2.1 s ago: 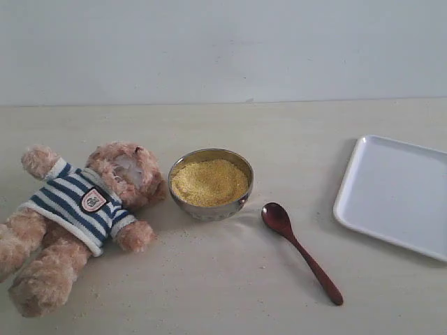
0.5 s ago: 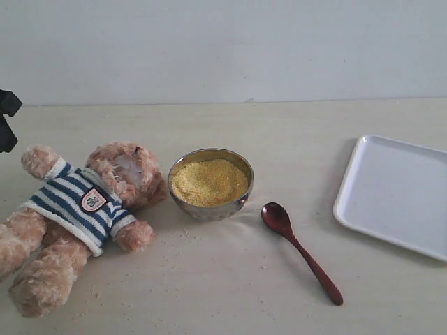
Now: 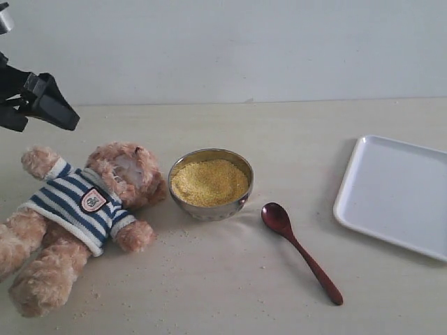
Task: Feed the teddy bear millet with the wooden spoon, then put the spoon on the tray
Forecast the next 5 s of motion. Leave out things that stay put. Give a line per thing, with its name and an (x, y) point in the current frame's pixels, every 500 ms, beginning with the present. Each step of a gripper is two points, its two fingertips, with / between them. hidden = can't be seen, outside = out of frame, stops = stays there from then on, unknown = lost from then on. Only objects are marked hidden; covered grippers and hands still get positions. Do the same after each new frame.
teddy bear in striped sweater: (77, 218) (77, 218) (86, 205) (95, 191) (101, 178) (95, 167) (89, 155) (86, 153) (87, 163) (85, 155) (85, 151)
robot's left gripper: (30, 124)/(79, 123) (48, 194)/(91, 199) (86, 209)/(106, 206) (105, 193)/(124, 183) (106, 176)/(124, 165) (81, 158)/(98, 145) (96, 168)/(108, 153) (97, 156)/(109, 139) (97, 164)/(109, 154) (94, 159)/(107, 148) (94, 159)/(107, 149)
robot's right gripper: outside outside outside outside outside outside outside outside outside outside (325, 202)/(326, 201)

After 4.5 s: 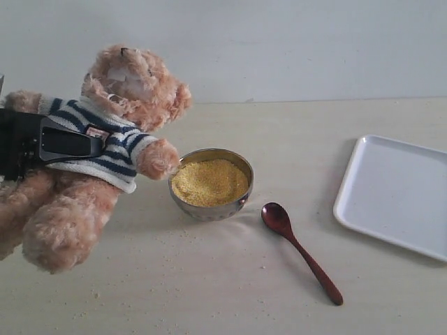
teddy bear in striped sweater: (85, 155) (85, 151) (85, 147) stops
dark wooden spoon: (297, 246) (297, 246) (297, 246) (297, 246) (297, 246) (297, 246) (297, 246) (293, 247) (290, 244) stops
robot's left gripper: (94, 159)/(107, 148) (94, 159)/(107, 149) (93, 150)/(106, 138) stops
robot's right gripper: outside (325, 202)/(326, 201) (332, 252)/(334, 251) (325, 261)/(347, 245) (313, 279)/(350, 255) (300, 272)/(337, 255) (309, 281)/(335, 268) (306, 283)/(338, 267) (293, 271)/(326, 256) (290, 270)/(323, 256) (293, 269)/(327, 257)

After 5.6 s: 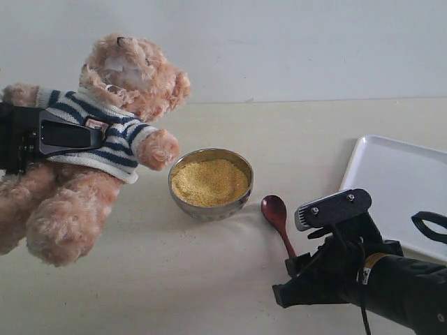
teddy bear in striped sweater: (85, 146) (85, 148) (85, 149) (85, 149) (85, 147) (85, 146) (79, 140) (74, 135) stops
dark wooden spoon: (286, 241) (286, 242) (286, 243) (288, 243) (323, 223) (318, 140) (306, 129) (278, 153) (247, 157) (240, 167) (223, 168)
robot's left gripper: (95, 151)/(107, 139) (95, 153)/(107, 143) (95, 153)/(108, 143) (96, 153)/(108, 142) (96, 151)/(108, 139) (96, 151)/(108, 139) (90, 148)/(104, 136) (75, 142)/(92, 129) stops
robot's right gripper: (287, 269)/(321, 255) (276, 268)/(308, 255) (286, 269)/(304, 263) (292, 267)/(303, 264) (310, 215)/(320, 212) (326, 143)/(336, 139) (327, 160)/(333, 151) (269, 147)/(273, 137) (256, 154)/(259, 144) (253, 166)/(256, 157) (232, 172)/(235, 163)

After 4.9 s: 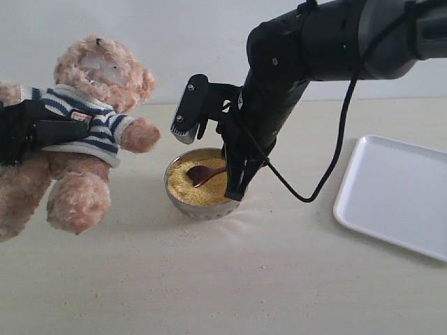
teddy bear in striped sweater: (72, 135) (72, 135) (74, 138) (82, 161) (81, 167) (82, 167) (82, 167) (82, 167) (82, 164) stops
dark wooden spoon: (222, 170) (226, 162) (240, 156) (230, 101) (172, 55) (136, 98) (143, 89) (145, 84) (145, 83) (147, 79) (173, 105)
robot's left gripper: (73, 142)/(91, 129) (73, 142)/(91, 129) (77, 142)/(94, 131) (90, 170)/(106, 154) (88, 176)/(104, 159) (94, 176)/(109, 157) (94, 176)/(109, 157) (94, 176)/(109, 157) (94, 175)/(109, 156) (95, 171)/(109, 152) (94, 171)/(108, 152)
robot's right gripper: (232, 172)/(235, 162) (234, 164)/(237, 154) (249, 155)/(253, 146) (247, 105)/(253, 97) (180, 51)/(188, 44) (152, 110)/(157, 100) (156, 97)/(156, 84) (167, 92)/(168, 79) (174, 91)/(175, 78) (163, 91)/(164, 77) (237, 84)/(242, 73)

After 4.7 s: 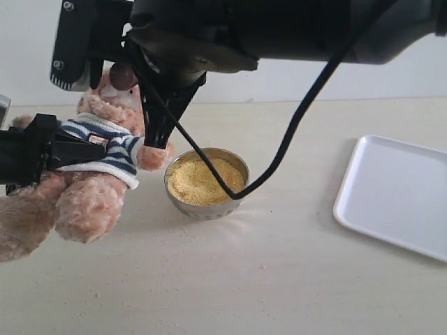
dark wooden spoon: (148, 77) (190, 123) (231, 170) (228, 174) (231, 174) (244, 168) (238, 160) (242, 164) (245, 143) (184, 83) (140, 57)
robot's right gripper: (165, 86)/(167, 73) (255, 120)/(260, 110) (238, 169)/(243, 161) (224, 176)/(229, 168) (242, 179)/(246, 171) (250, 171)/(254, 162) (248, 162)/(253, 154) (251, 171)/(256, 163) (252, 144)/(258, 136) (199, 82)/(207, 75) (151, 66)/(161, 60)

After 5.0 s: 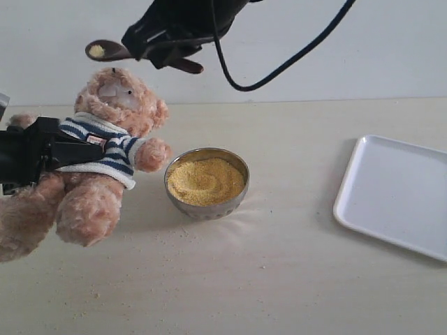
teddy bear in striped sweater: (81, 163) (81, 163) (81, 163) (81, 163) (81, 163) (81, 164) (82, 163) (83, 157) (83, 150) (84, 147) (84, 147)
dark wooden spoon: (140, 57) (138, 66) (136, 75) (140, 82) (150, 87) (175, 75) (206, 67) (219, 95) (232, 124) (241, 144) (244, 152)
robot's left gripper: (91, 169)/(106, 152) (93, 168)/(107, 152) (93, 168)/(107, 152) (93, 168)/(108, 152) (94, 168)/(108, 151) (93, 168)/(108, 152) (93, 168)/(108, 152) (96, 163)/(109, 145) (98, 157)/(110, 138) stops
robot's right gripper: (151, 66)/(161, 60) (155, 99)/(161, 90) (157, 93)/(158, 81) (160, 89)/(160, 75) (161, 91)/(162, 78) (169, 82)/(172, 69) (253, 76)/(261, 68) (261, 73)/(269, 66) (243, 124)/(251, 118) (245, 160)/(252, 153) (254, 152)/(260, 144)

